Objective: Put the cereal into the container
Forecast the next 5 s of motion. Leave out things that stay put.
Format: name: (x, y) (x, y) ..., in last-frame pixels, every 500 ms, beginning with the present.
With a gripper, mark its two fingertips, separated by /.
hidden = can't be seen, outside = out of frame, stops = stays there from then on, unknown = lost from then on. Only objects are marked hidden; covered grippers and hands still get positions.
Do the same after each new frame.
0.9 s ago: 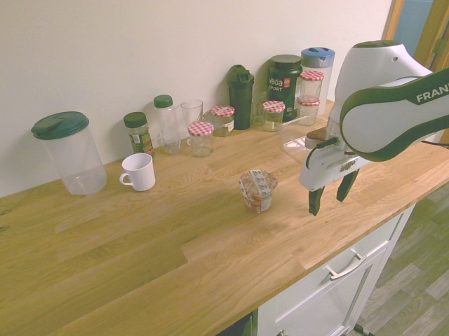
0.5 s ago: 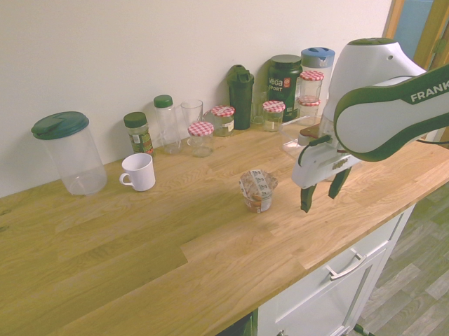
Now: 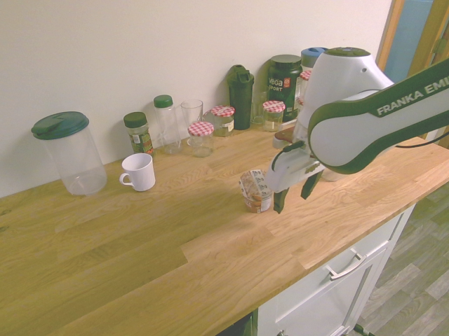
small cereal cup: (257, 191) (257, 190) (253, 189) (249, 187) (248, 184) (281, 162) (313, 141) (338, 127) (333, 142) (332, 146) (333, 146)
robot gripper: (278, 212)/(304, 198) (252, 207)/(276, 192) (242, 207)/(265, 192) (237, 200)/(259, 187) (239, 195)/(257, 185) (270, 174)/(288, 164) (302, 152)/(319, 143) (326, 139)/(343, 130) (321, 153)/(339, 143) (320, 155)/(339, 146) (321, 152)/(343, 143)

